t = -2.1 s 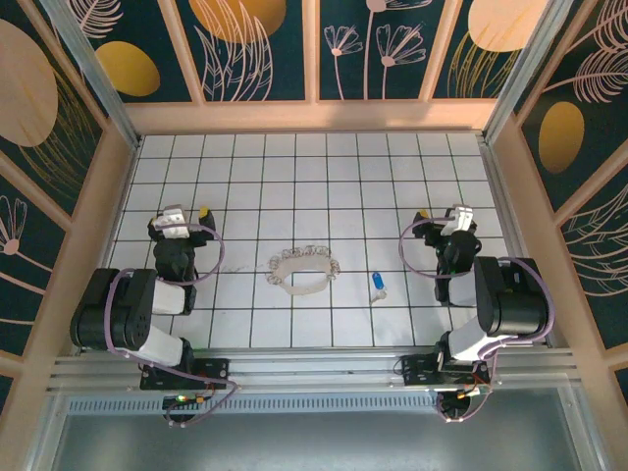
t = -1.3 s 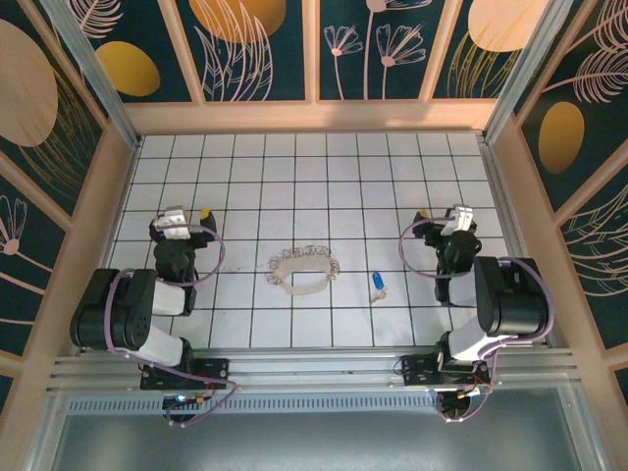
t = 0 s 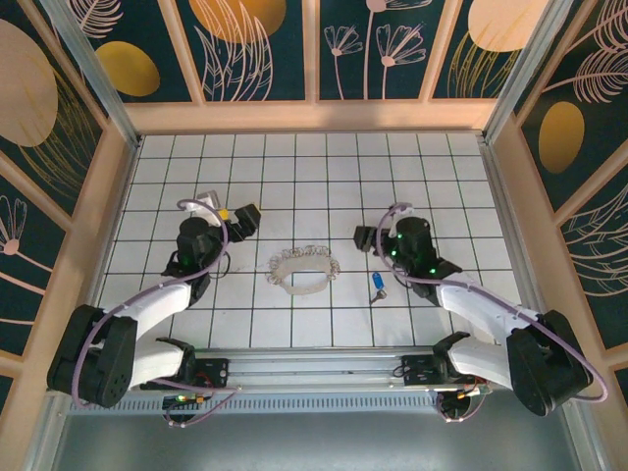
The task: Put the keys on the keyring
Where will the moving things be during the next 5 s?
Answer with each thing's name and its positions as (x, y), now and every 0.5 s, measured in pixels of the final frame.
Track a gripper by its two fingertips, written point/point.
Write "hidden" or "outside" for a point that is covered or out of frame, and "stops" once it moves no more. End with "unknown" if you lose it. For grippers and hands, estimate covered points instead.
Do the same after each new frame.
metal key organizer with small rings: (303, 270) (303, 270) (303, 270) (303, 270) (303, 270) (303, 270) (303, 270) (303, 270) (301, 267) (295, 262) (294, 261)
robot's left gripper: (228, 211)/(254, 204) (259, 252)/(283, 249) (275, 256)/(297, 254) (286, 259)/(309, 257) (288, 256)/(312, 254) (285, 249)/(311, 248) (290, 254)/(315, 254) (297, 255)/(323, 256) (295, 255)/(323, 257) (287, 246)/(315, 248) (283, 218)/(312, 221)
robot's right gripper: (361, 228)/(388, 229) (336, 271)/(359, 270) (338, 273)/(357, 274) (333, 272)/(352, 273) (332, 270)/(350, 271) (326, 270)/(344, 271) (322, 269)/(340, 270) (328, 271)/(346, 272) (324, 279)/(343, 279) (317, 278)/(336, 277) (316, 274)/(334, 272)

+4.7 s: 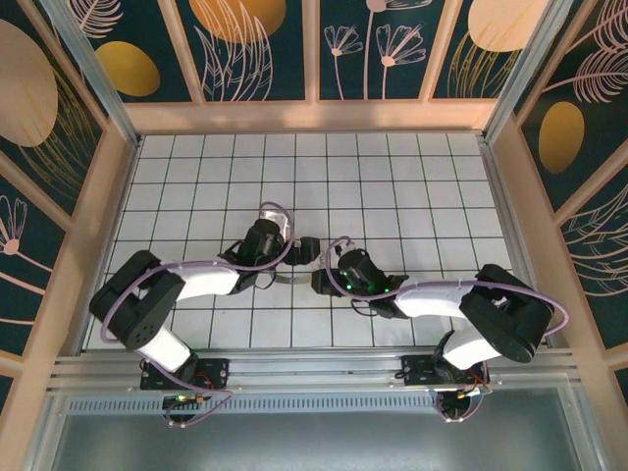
metal key organizer with small rings: (294, 261) (293, 261) (292, 261) (291, 260) (290, 260) (290, 260) (290, 260) (290, 260) (293, 259) (303, 254) (311, 254)
robot's left gripper: (289, 239)/(317, 242) (269, 213)/(299, 214) (246, 218)/(278, 215) (245, 221)/(277, 218) (246, 222)/(278, 218) (248, 222)/(279, 219) (248, 222)/(279, 219) (248, 222)/(279, 220) (248, 223)/(279, 220) (252, 225)/(282, 222) (264, 223)/(293, 224)
robot's right gripper: (316, 277)/(334, 276) (312, 272)/(330, 269) (300, 272)/(317, 268) (303, 269)/(320, 266) (309, 268)/(325, 264) (308, 269)/(319, 264) (313, 272)/(323, 267) (318, 269)/(325, 265) (323, 263)/(323, 262) (326, 235)/(326, 235) (328, 234)/(328, 234)

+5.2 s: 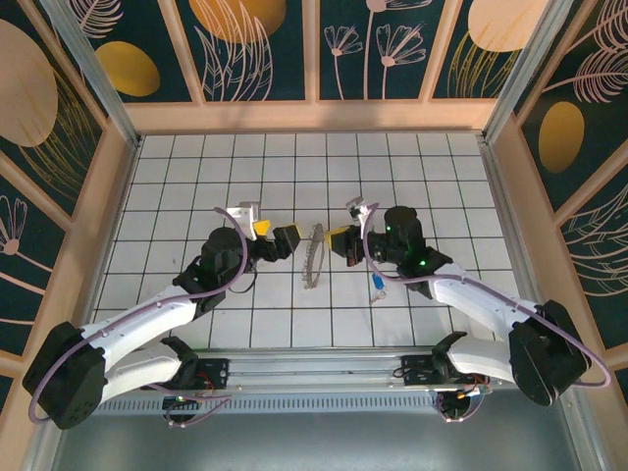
metal key organizer with small rings: (313, 256) (313, 254) (313, 254) (314, 253) (314, 253) (314, 253) (317, 252) (319, 256) (315, 268) (316, 275) (314, 275)
robot's left gripper: (271, 222)/(297, 225) (294, 217)/(308, 223) (317, 217)/(322, 223) (322, 220)/(327, 226) (322, 216)/(327, 222) (325, 219)/(329, 225) (325, 220)/(329, 228) (307, 210)/(318, 218) stops
robot's right gripper: (327, 236)/(327, 236) (327, 230)/(327, 230) (328, 225)/(328, 225) (328, 225)/(328, 225) (329, 227)/(329, 227) (328, 227)/(329, 227) (328, 224)/(328, 224) (333, 233)/(333, 233) (334, 241)/(334, 241) (344, 256)/(344, 256) (343, 263)/(343, 263)

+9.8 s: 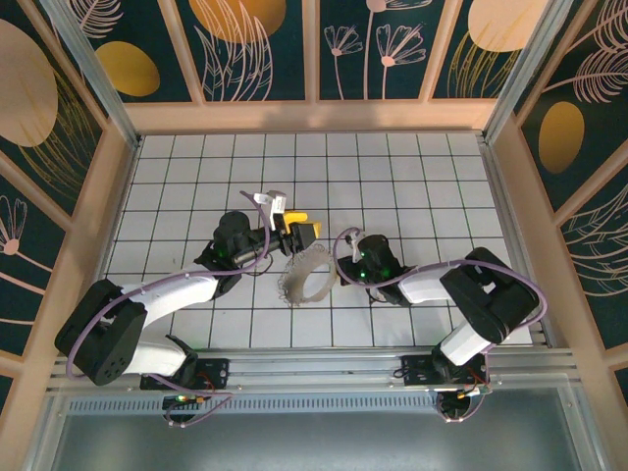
metal key organizer with small rings: (308, 275) (306, 275) (306, 274) (306, 272) (306, 272) (307, 272) (307, 272) (308, 271) (310, 269) (320, 244) (333, 235)
robot's left gripper: (307, 216)/(320, 224) (307, 216)/(320, 224) (309, 220)/(320, 228) (321, 239)/(329, 246) (325, 239)/(333, 246) (327, 240)/(334, 247) (330, 243)/(335, 249) (331, 247)/(334, 250) (331, 248)/(331, 249) (329, 227)/(329, 227) (325, 210)/(326, 211)
robot's right gripper: (338, 262)/(338, 262) (334, 256)/(334, 256) (333, 253)/(333, 253) (333, 250)/(333, 250) (333, 250)/(333, 250) (334, 250)/(334, 250) (334, 251)/(334, 251) (335, 248)/(335, 248) (335, 247)/(337, 246) (356, 225)/(366, 223) (356, 214)/(366, 213)

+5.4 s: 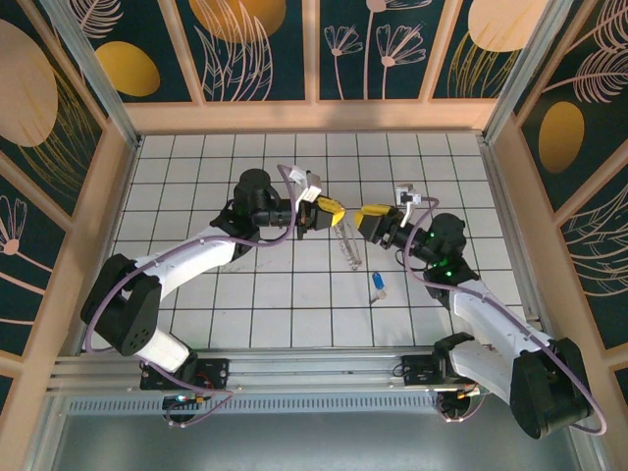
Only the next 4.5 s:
metal key organizer with small rings: (346, 238) (335, 243) (335, 244) (336, 244) (337, 243) (339, 246) (341, 251) (343, 257) (365, 265) (367, 265)
robot's left gripper: (343, 211)/(343, 212) (344, 220)/(344, 220) (343, 221)/(343, 222) (343, 221)/(343, 221) (344, 219)/(344, 219) (336, 213)/(337, 218) (332, 204)/(334, 210) (330, 208)/(332, 213) (324, 220)/(326, 225) (321, 219)/(325, 224)
robot's right gripper: (356, 213)/(363, 208) (350, 213)/(354, 207) (348, 219)/(351, 214) (346, 221)/(348, 217) (347, 218)/(347, 218) (347, 215)/(347, 215) (347, 213)/(347, 213) (346, 217)/(346, 217) (361, 230)/(365, 230) (386, 248)/(399, 256)

